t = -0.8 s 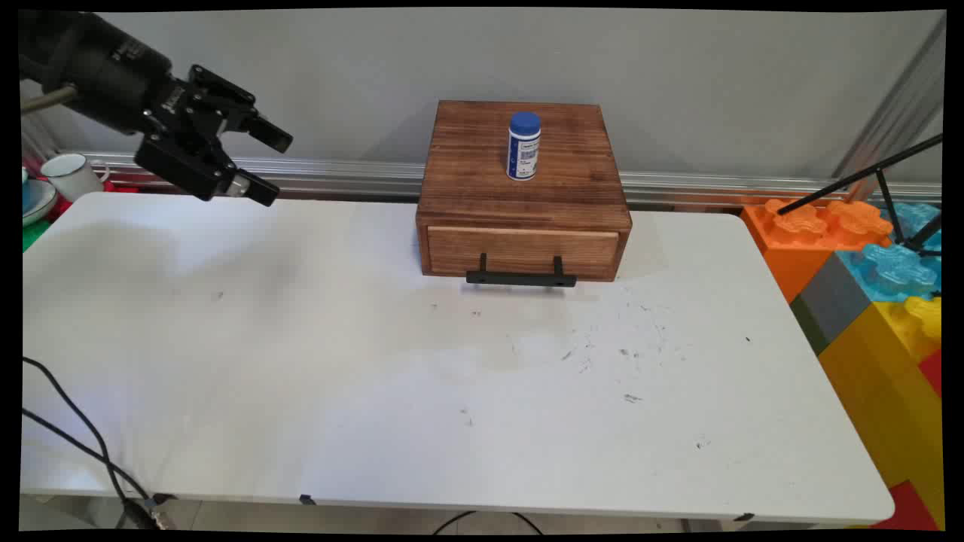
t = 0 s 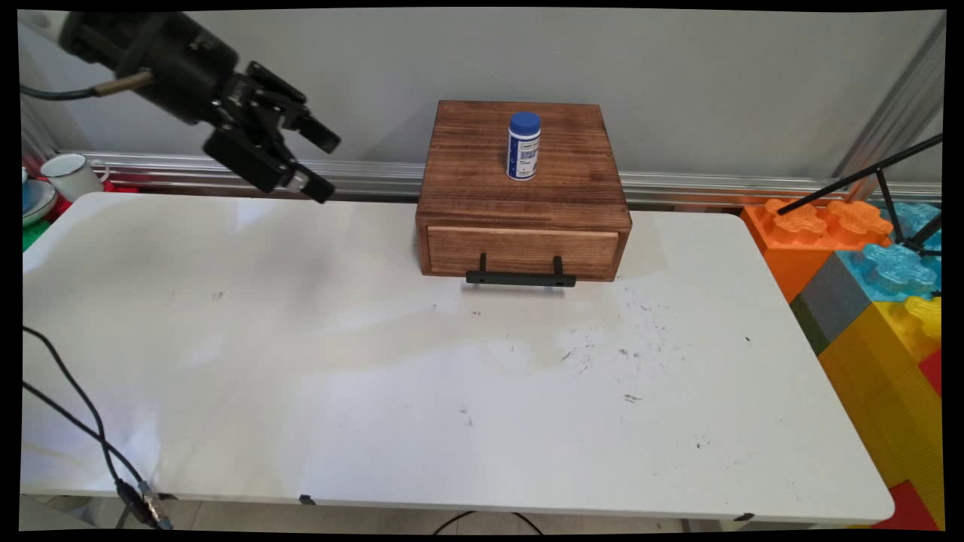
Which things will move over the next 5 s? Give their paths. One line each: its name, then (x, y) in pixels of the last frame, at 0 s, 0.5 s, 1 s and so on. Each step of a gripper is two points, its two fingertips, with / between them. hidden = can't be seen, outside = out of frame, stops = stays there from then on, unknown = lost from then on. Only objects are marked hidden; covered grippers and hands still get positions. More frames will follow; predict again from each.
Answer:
black robot gripper: (330, 194)/(336, 146) (397, 223)/(397, 170) (453, 252)/(450, 197) (479, 281)/(481, 227) (500, 298)/(498, 245) (514, 307)/(511, 255) (522, 314)/(519, 262) (526, 321)/(522, 267) (528, 327)/(524, 271) stops

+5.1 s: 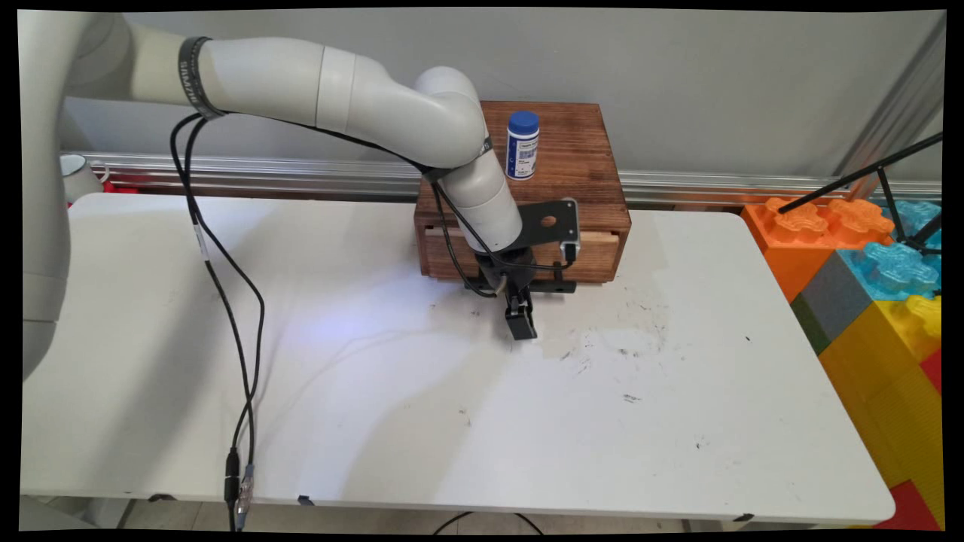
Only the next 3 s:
wooden drawer with black handle: (521, 206) (521, 218) (523, 230) (523, 245) (523, 262) (524, 281) (524, 297)
green and orange snack packet: hidden hidden hidden (517, 244) (520, 253) (521, 272) (523, 286)
light blue box: hidden hidden (529, 247) (529, 262) (529, 280) (530, 302) (530, 319)
black robot gripper: (529, 334)/(524, 279) (522, 349)/(519, 293) (515, 366)/(514, 309) (511, 390)/(510, 329) (509, 419)/(508, 352) (509, 450)/(508, 379) (511, 477)/(509, 402)

